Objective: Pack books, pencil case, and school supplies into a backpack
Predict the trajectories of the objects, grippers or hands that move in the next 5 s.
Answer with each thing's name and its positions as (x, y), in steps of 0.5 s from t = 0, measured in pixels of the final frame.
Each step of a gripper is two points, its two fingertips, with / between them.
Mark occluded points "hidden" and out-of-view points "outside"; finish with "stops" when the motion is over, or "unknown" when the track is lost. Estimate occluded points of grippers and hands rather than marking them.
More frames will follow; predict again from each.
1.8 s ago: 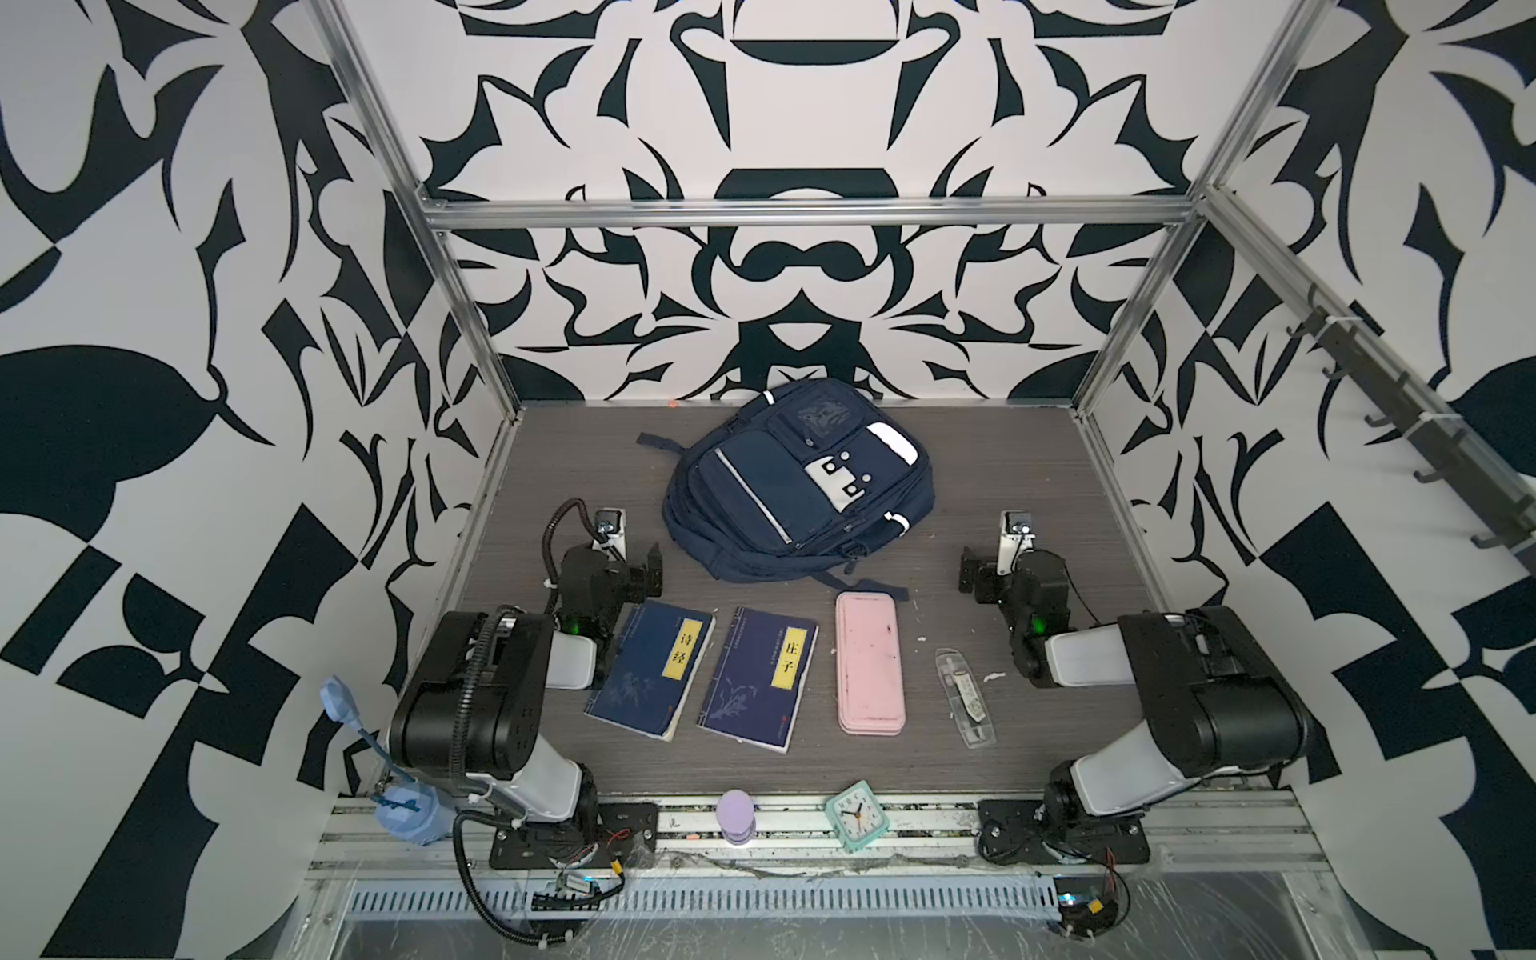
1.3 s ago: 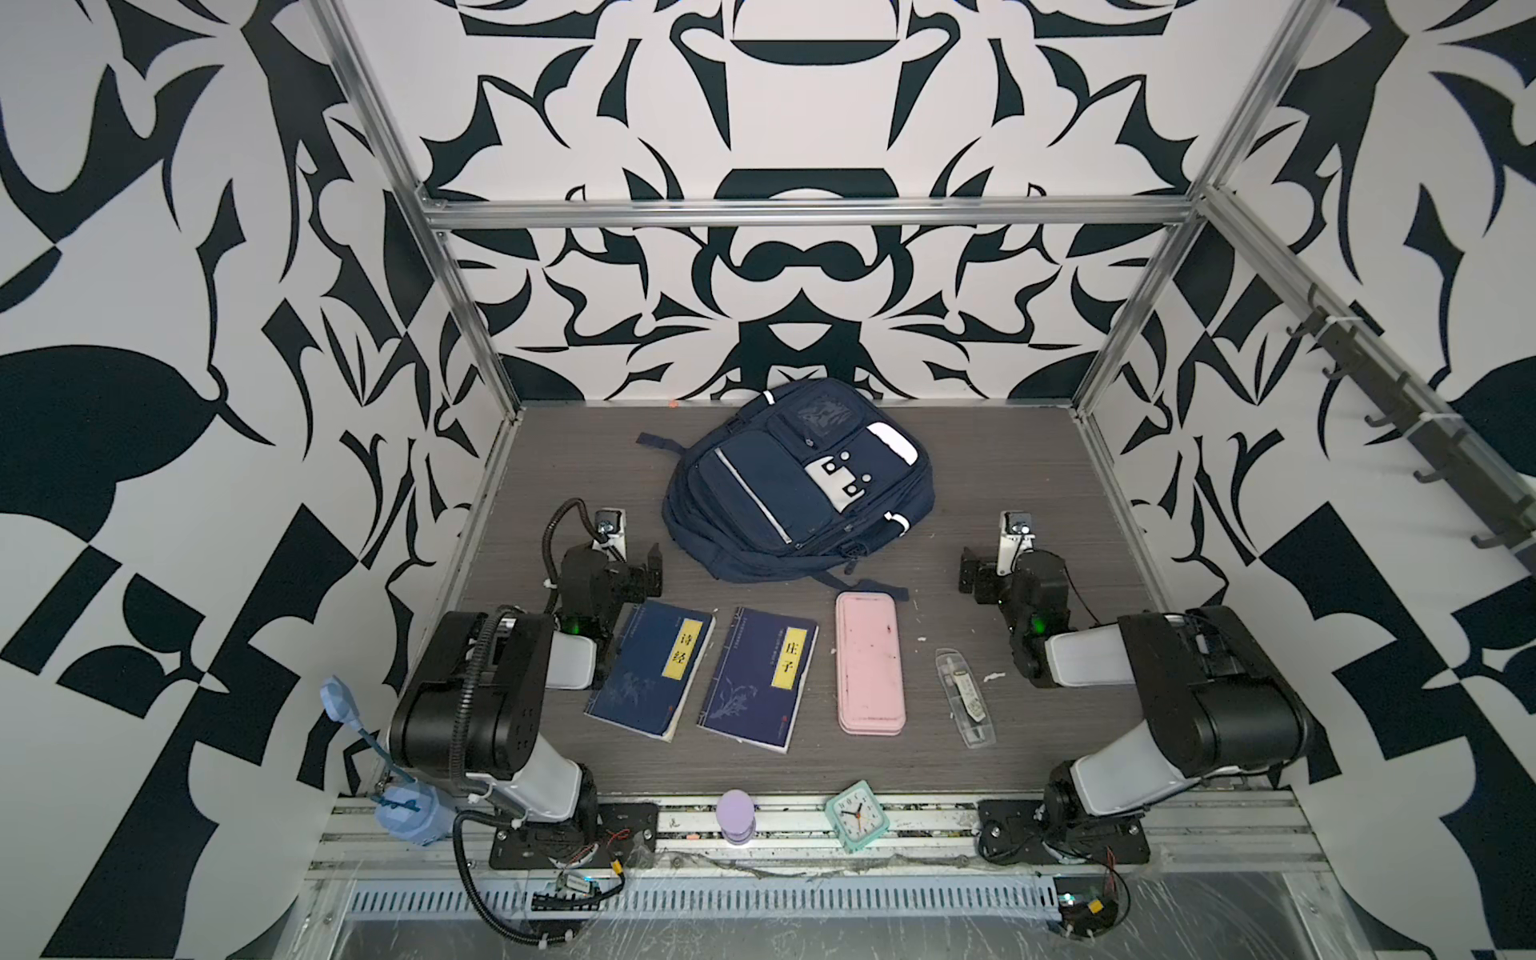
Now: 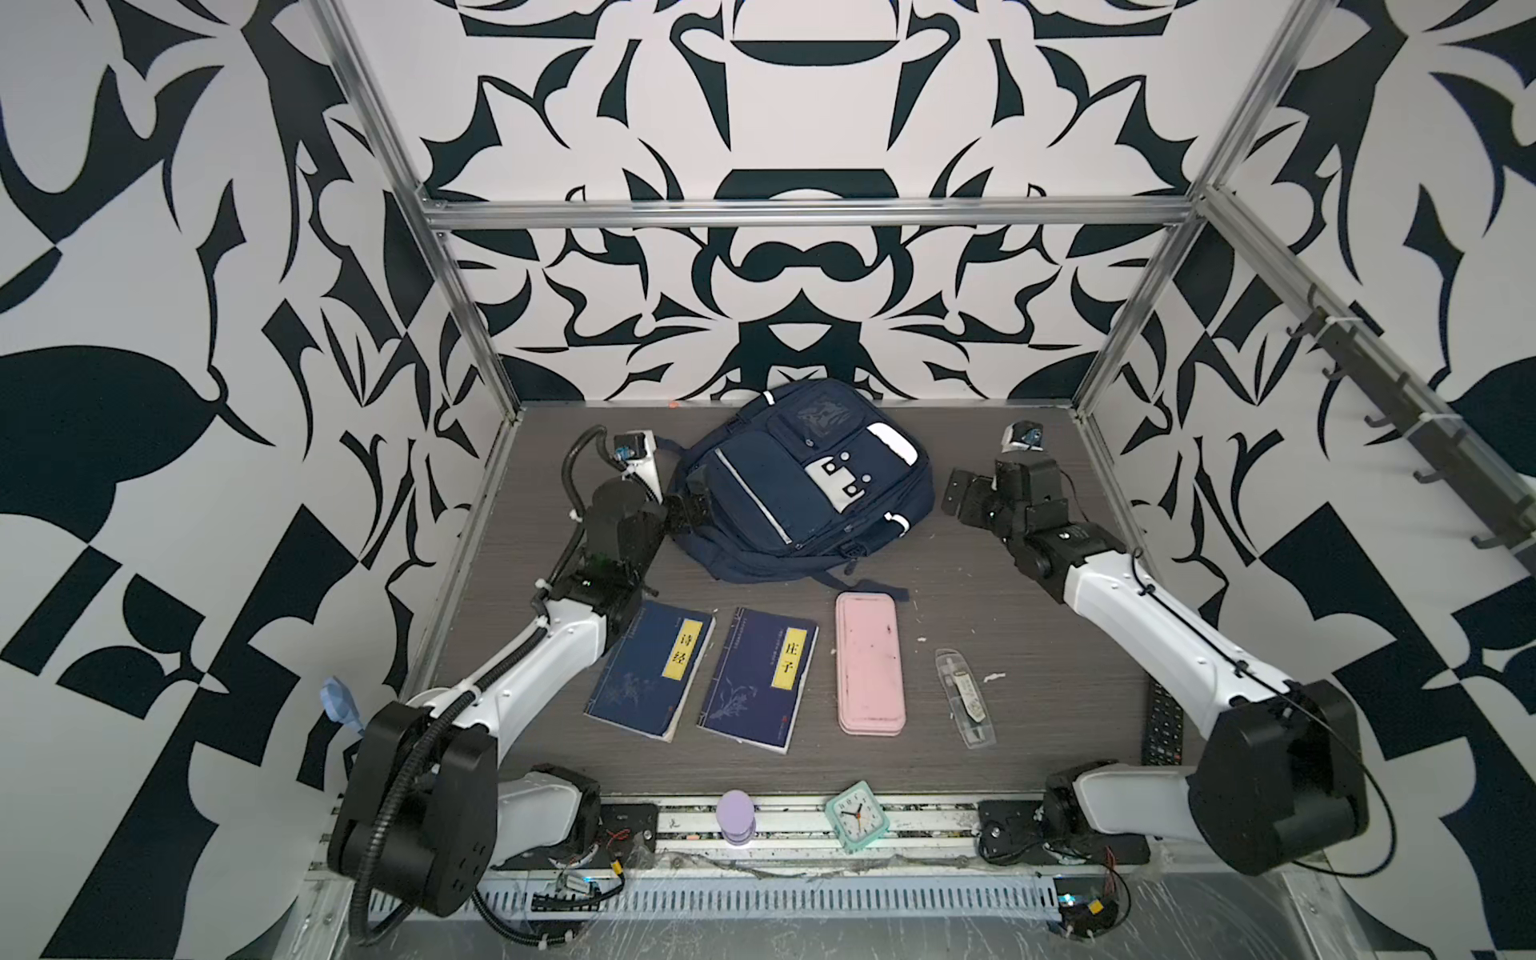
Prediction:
left gripper: (694, 487)/(708, 509) (750, 492)/(765, 518) (768, 509)/(782, 537) (766, 517)/(775, 542) (766, 521)/(771, 538) (767, 513)/(772, 524) (771, 502)/(776, 512) stops
right gripper: (943, 499)/(958, 475) (892, 546)/(903, 517) (874, 564)/(883, 534) (875, 571)/(884, 544) (879, 574)/(887, 550) (875, 571)/(882, 551) (867, 569)/(875, 550) (860, 560)/(869, 544) stops

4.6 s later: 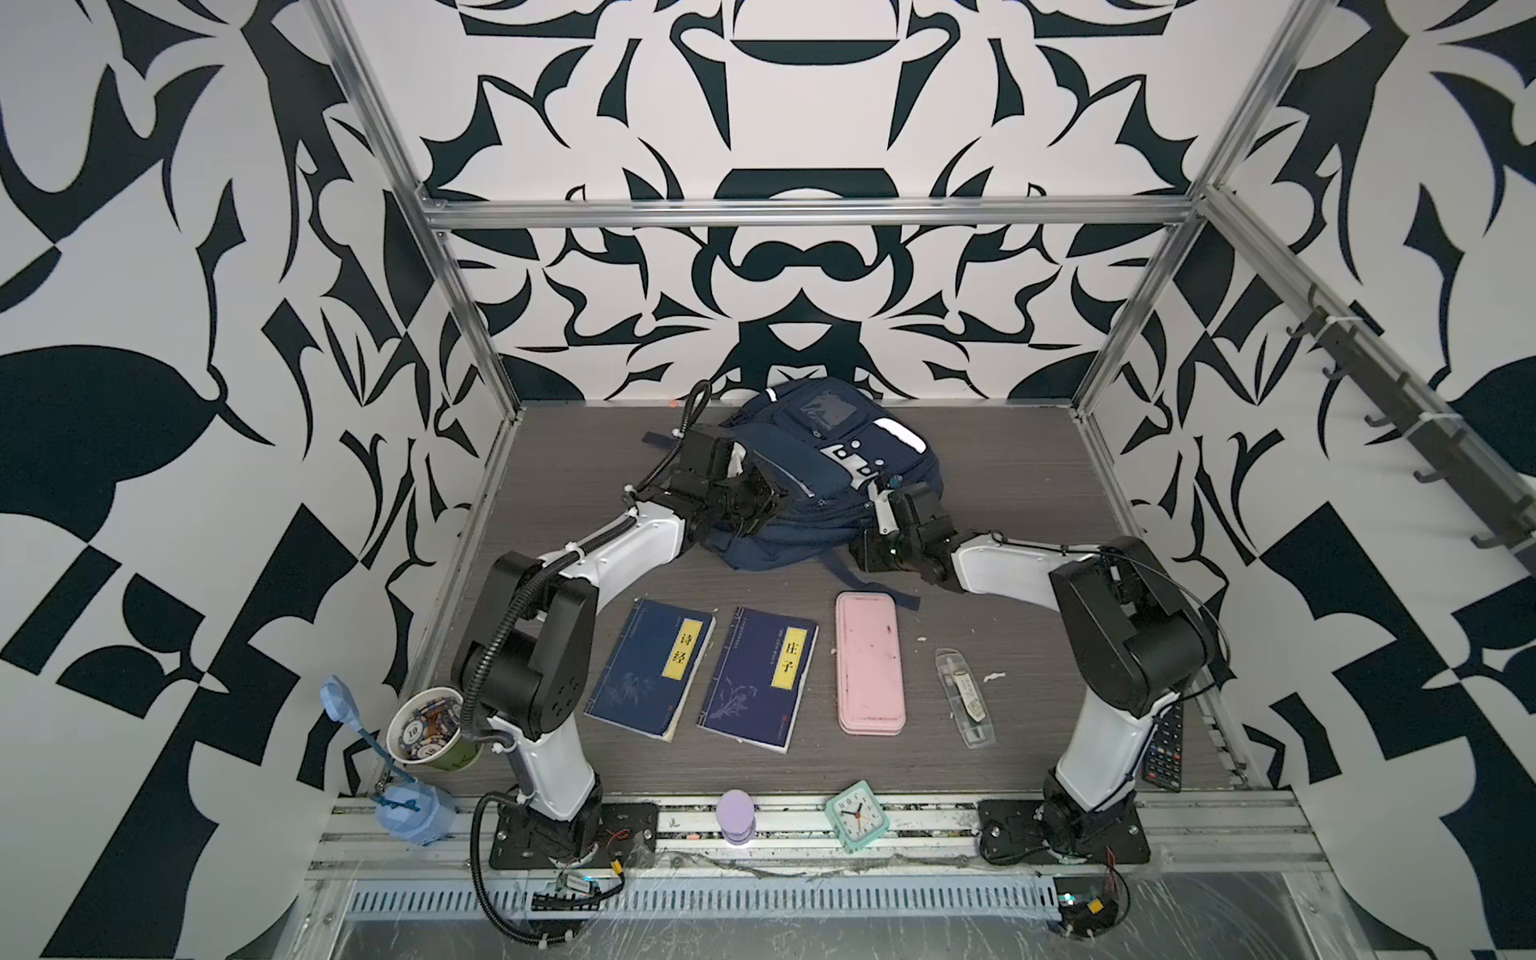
left gripper: (773, 492)/(778, 502) (773, 490)/(778, 499) (773, 482)/(778, 491) (772, 474)/(777, 484) (771, 469)/(776, 479) (772, 464)/(777, 474) stops

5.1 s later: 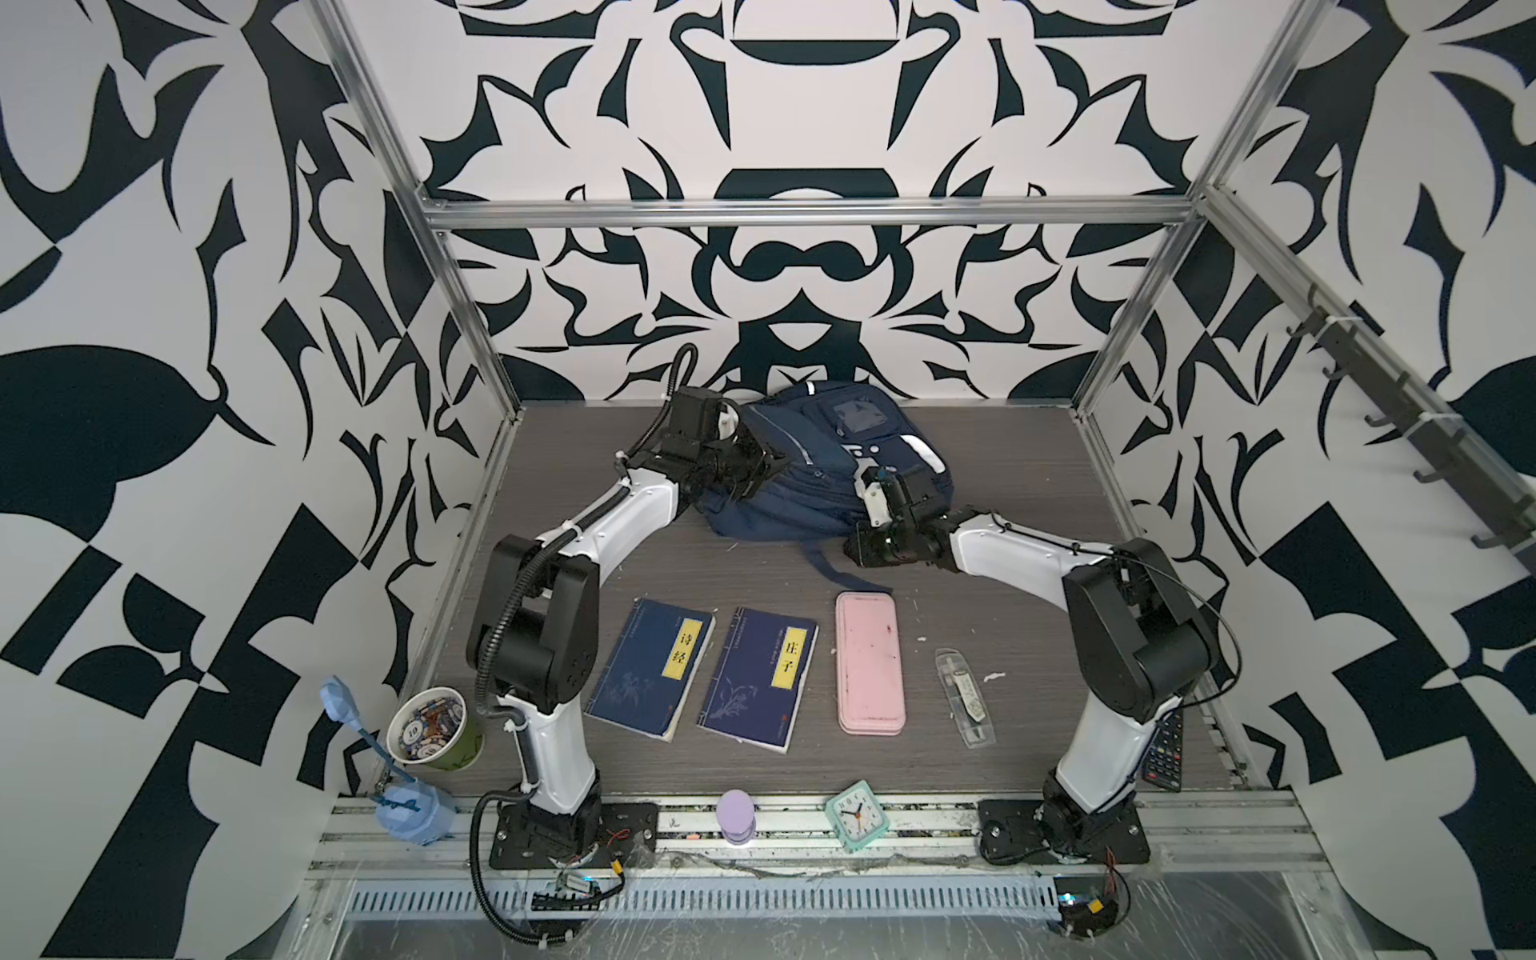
left gripper: (775, 456)/(780, 466) (774, 454)/(779, 464) (773, 453)/(778, 462) (773, 451)/(778, 461) (773, 451)/(778, 461) (773, 451)/(778, 461) (773, 451)/(778, 461) (773, 451)/(778, 460) (775, 449)/(780, 458) (780, 454)/(785, 463) (802, 478)/(806, 487)
right gripper: (845, 547)/(852, 538) (843, 547)/(850, 538) (841, 547)/(849, 538) (840, 547)/(847, 538) (837, 547)/(844, 537) (833, 545)/(840, 536) (834, 547)/(841, 538) (836, 548)/(843, 538) (828, 550)/(835, 540) (782, 542)/(790, 533) (826, 559)/(833, 550)

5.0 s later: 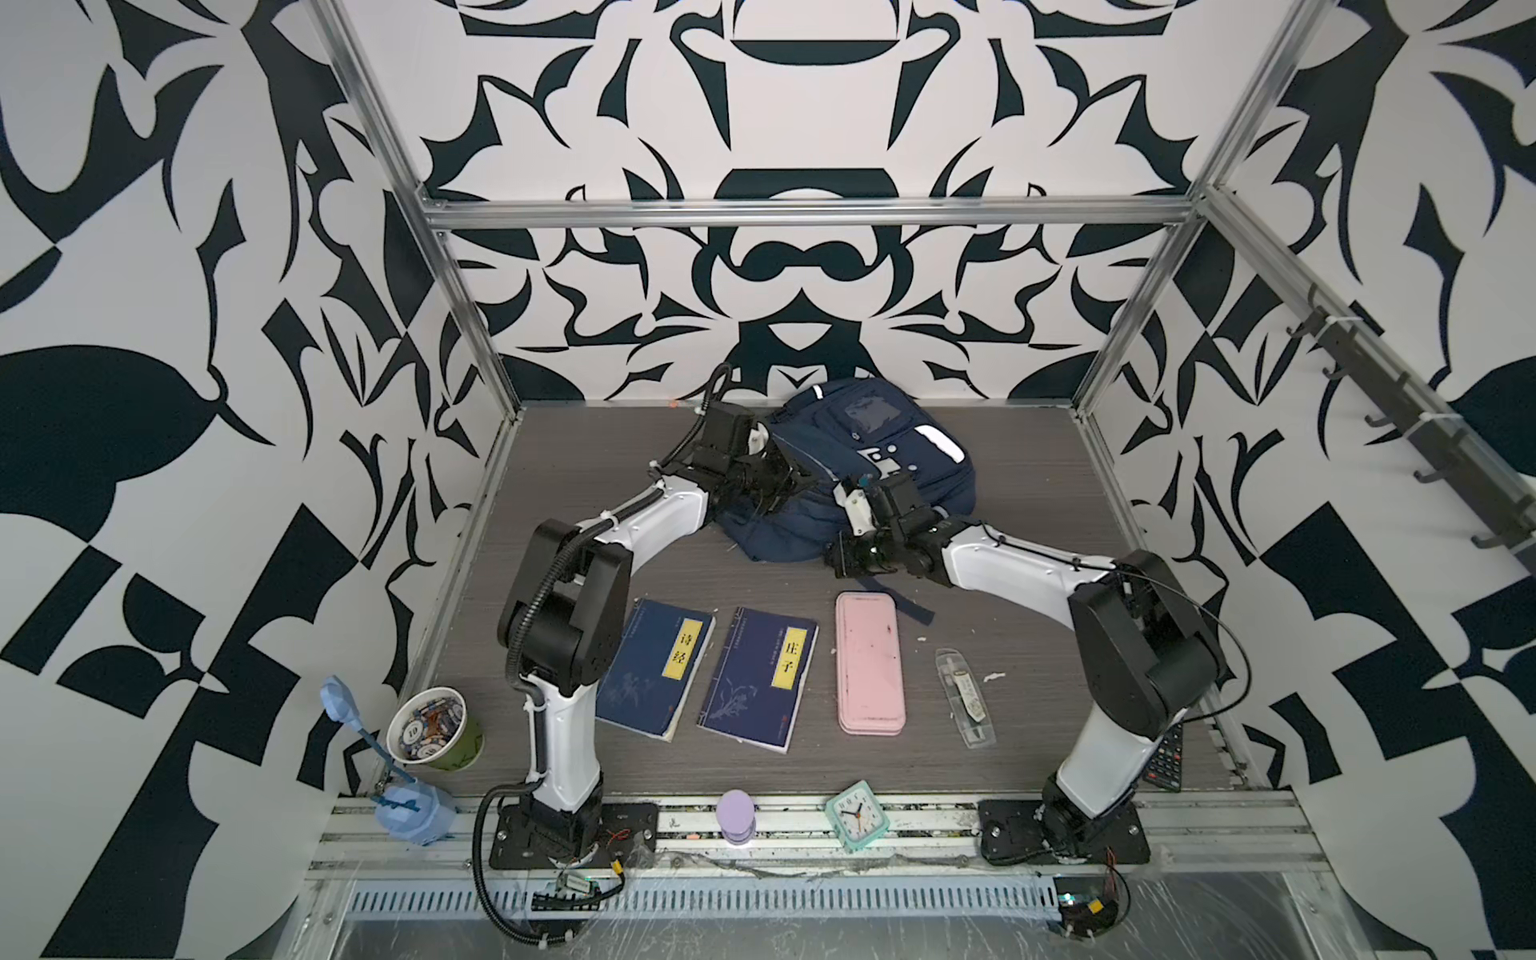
left gripper: (802, 478)/(806, 487) (833, 497)/(838, 506) (826, 494)/(830, 504) (799, 473)/(804, 482) (789, 470)/(788, 480) (779, 466)/(771, 478) (770, 466)/(758, 480) (728, 489)/(723, 503) (729, 488)/(726, 502) (738, 488)/(736, 502) (745, 494)/(742, 507)
right gripper: (826, 559)/(833, 550) (871, 574)/(878, 564) (835, 564)/(842, 554) (828, 559)/(835, 550) (836, 565)/(843, 555) (843, 570)/(850, 561) (845, 569)/(852, 560) (833, 563)/(840, 553) (798, 563)/(806, 554) (795, 559)/(802, 550) (816, 551)/(824, 543)

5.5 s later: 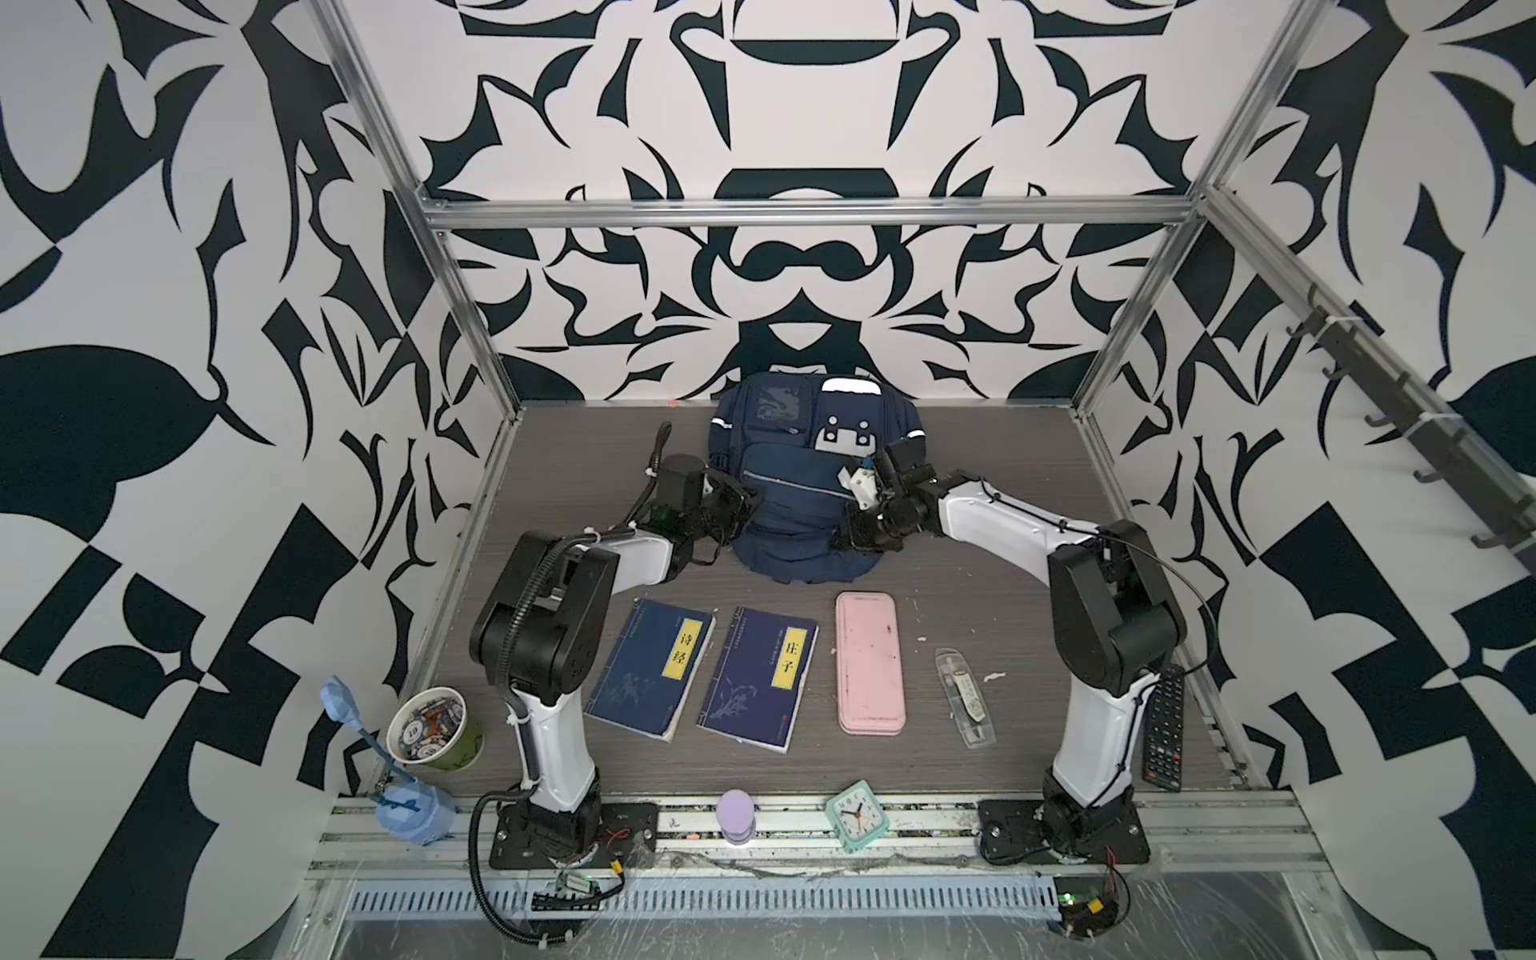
left gripper: (751, 499)/(749, 511) (754, 497)/(752, 509) (756, 494)/(756, 506) (764, 494)/(764, 506) (762, 498)/(762, 510) (765, 520)/(763, 533) (771, 546)/(765, 560) (776, 557)/(768, 571) stops
right gripper: (838, 542)/(845, 535) (800, 542)/(808, 534) (763, 542)/(770, 533) (775, 540)/(782, 531) (791, 540)/(798, 530) (798, 543)/(805, 533) (802, 546)/(809, 536) (792, 532)/(800, 522) (773, 507)/(782, 495) (773, 488)/(782, 476) (780, 495)/(790, 483)

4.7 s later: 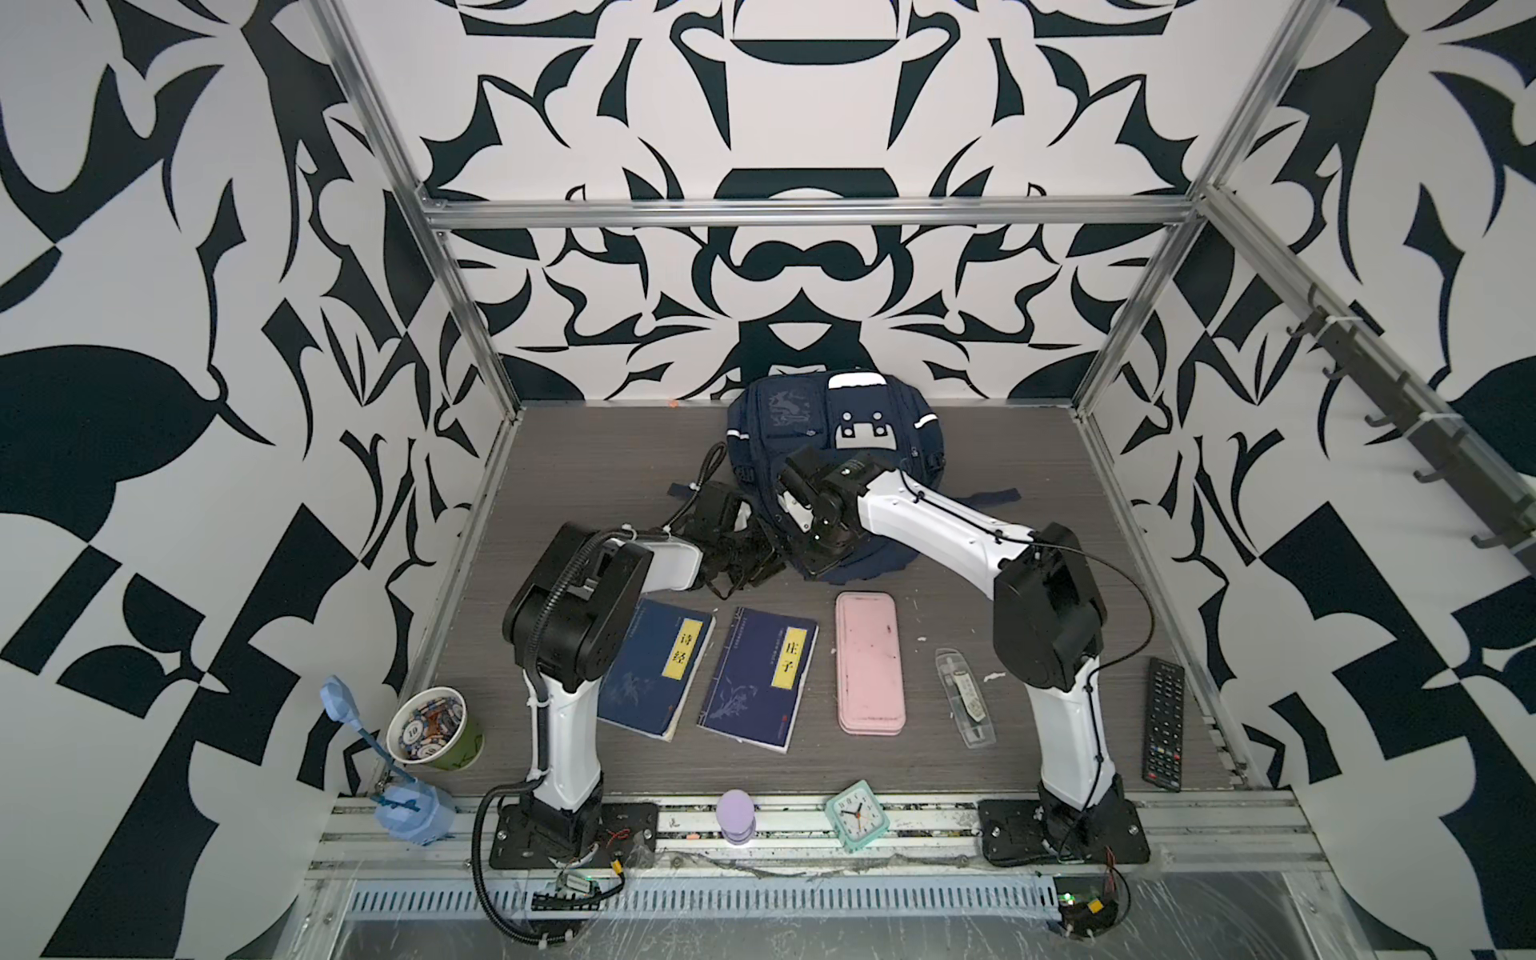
navy backpack: (835, 473) (835, 473) (842, 474) (849, 475) (854, 475) (854, 475) (854, 475) (854, 475) (821, 474) (780, 473) (792, 468)
left gripper: (785, 554)/(778, 569) (785, 554)/(778, 569) (786, 524)/(776, 539) (786, 494)/(774, 509) (788, 472)/(773, 486) (791, 481)/(777, 493) (792, 482)/(778, 494) (792, 480)/(778, 492) (775, 495)/(764, 508) (754, 514)/(746, 528) (775, 502)/(768, 516)
right gripper: (778, 482)/(787, 470) (782, 504)/(792, 492) (802, 525)/(811, 513) (822, 545)/(830, 535) (838, 562)/(845, 552) (838, 562)/(845, 552) (827, 563)/(835, 553) (802, 566)/(809, 556) (801, 564)/(809, 557) (806, 562)/(816, 557) (826, 559)/(835, 554)

